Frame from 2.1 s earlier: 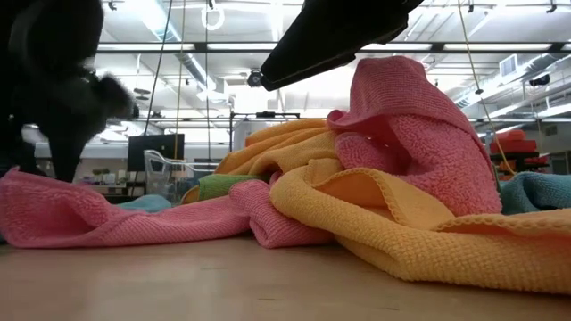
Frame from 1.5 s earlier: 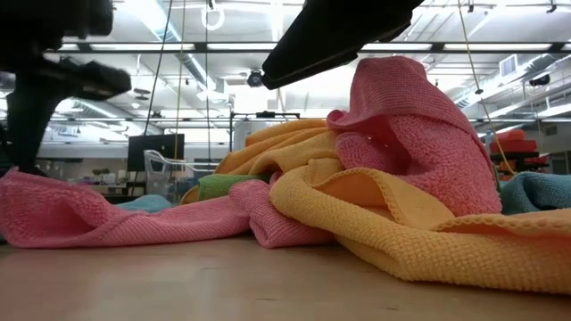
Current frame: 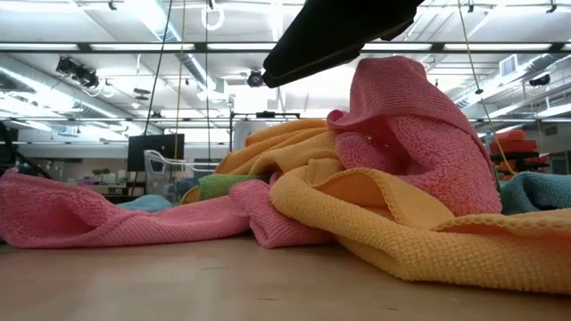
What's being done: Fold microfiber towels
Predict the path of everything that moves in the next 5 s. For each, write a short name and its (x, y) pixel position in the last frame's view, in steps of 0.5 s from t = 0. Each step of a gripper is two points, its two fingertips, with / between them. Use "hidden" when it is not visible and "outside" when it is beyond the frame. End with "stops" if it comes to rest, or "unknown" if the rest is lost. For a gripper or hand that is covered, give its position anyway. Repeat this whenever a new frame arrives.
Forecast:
robot's right gripper: (268, 74)/(267, 84) (270, 71)/(268, 83) (269, 71)/(268, 83) (268, 70)/(267, 82) (267, 68)/(267, 81) (267, 68)/(267, 81) (198, 44)/(204, 61) outside/(14, 117) outside outside outside

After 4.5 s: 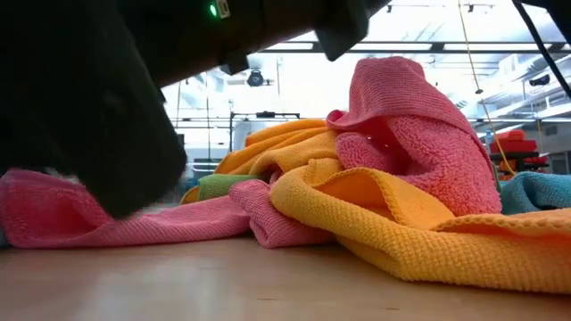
blue microfiber towel: (64, 216) (64, 216) (64, 216) hidden hidden hidden (43, 180) (49, 182) (56, 188) (62, 195) (61, 195)
robot's right gripper: outside outside outside outside outside outside (39, 114)/(41, 115) (67, 126)/(68, 126) (86, 150)/(86, 150) (106, 163)/(109, 164) (128, 176)/(136, 175)

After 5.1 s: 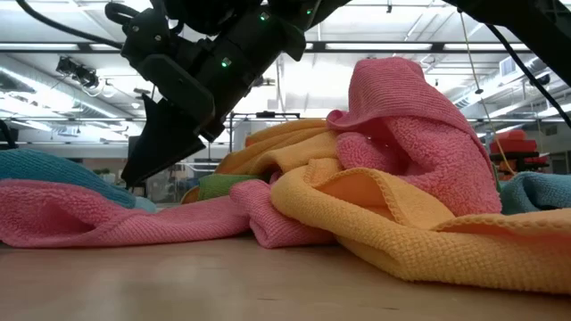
blue microfiber towel: (61, 194) (61, 194) (63, 201) (66, 209) (67, 212) (67, 212) (67, 212) (67, 212) (67, 212) (67, 212) hidden
pink microfiber towel: (162, 218) (162, 218) (162, 218) (162, 218) (162, 218) (162, 218) (173, 216) (178, 224) (174, 237) (171, 245) (169, 245)
orange microfiber towel: (419, 230) (419, 230) (419, 230) (419, 230) (419, 230) (419, 230) (419, 230) (423, 229) (428, 227) stops
robot's right gripper: (128, 174)/(138, 174) (76, 128)/(90, 129) (53, 165)/(71, 163) (112, 217)/(125, 212) (98, 174)/(107, 168) (66, 169)/(84, 148) (145, 227)/(147, 204) (202, 286)/(177, 253) (104, 127)/(117, 123) (132, 190)/(129, 179) (169, 201)/(152, 192)

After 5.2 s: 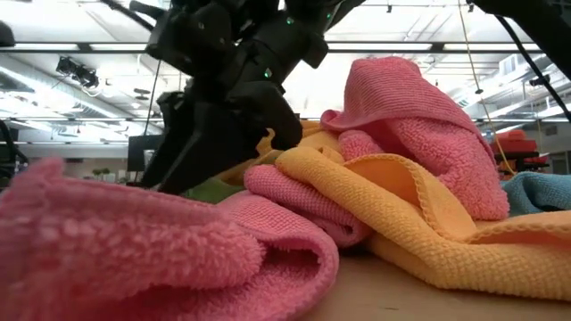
blue microfiber towel: hidden hidden hidden hidden (71, 214) (74, 206) (80, 190) (85, 168) (90, 146) (93, 141) (90, 160)
pink microfiber towel: (168, 245) (168, 245) (168, 245) (177, 246) (185, 246) (179, 247) stops
orange microfiber towel: (432, 226) (432, 226) (432, 226) (426, 227) (419, 227) stops
robot's right gripper: (162, 191)/(146, 180) (141, 177)/(125, 163) (128, 183)/(105, 156) (140, 229)/(108, 184) (132, 216)/(115, 193) (129, 197)/(126, 194) (132, 169)/(129, 169) (128, 127)/(124, 128) (124, 91)/(121, 95) (135, 83)/(132, 87) (141, 133)/(140, 136)

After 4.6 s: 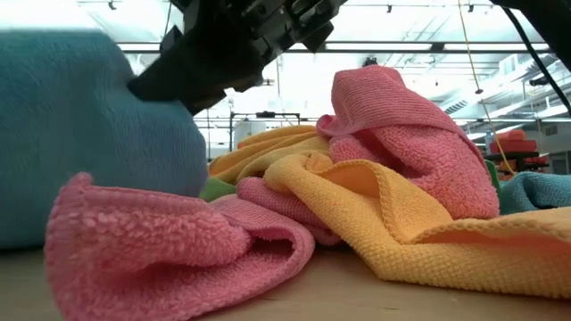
blue microfiber towel: (94, 143) (89, 164) (89, 167) (88, 170) (80, 176) (77, 184) (79, 189) (81, 195) stops
robot's right gripper: (133, 92)/(130, 96) (140, 132)/(139, 134) (140, 135)/(138, 137) (140, 148)/(139, 150) (100, 144)/(100, 144) (121, 183)/(122, 183) (131, 192)/(133, 192) (160, 162)/(161, 161) (66, 94)/(72, 91) (123, 171)/(133, 167) (170, 165)/(176, 162)

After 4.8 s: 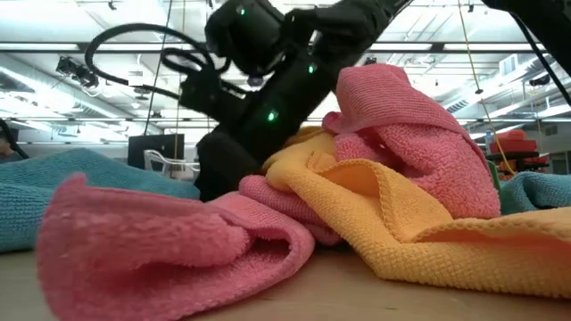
blue microfiber towel: (82, 197) (82, 197) (79, 203) (95, 189) (91, 190) (87, 191) (84, 192) (83, 193) (89, 189) (88, 194) (86, 199)
robot's right gripper: (182, 212)/(189, 204) (128, 151)/(133, 151) (149, 222)/(151, 217) (138, 158)/(140, 157) (182, 168)/(175, 164) (151, 180)/(135, 154) (88, 185)/(76, 150) (90, 166)/(92, 150) (129, 134)/(130, 128) (166, 154)/(166, 150) (161, 103)/(157, 102)

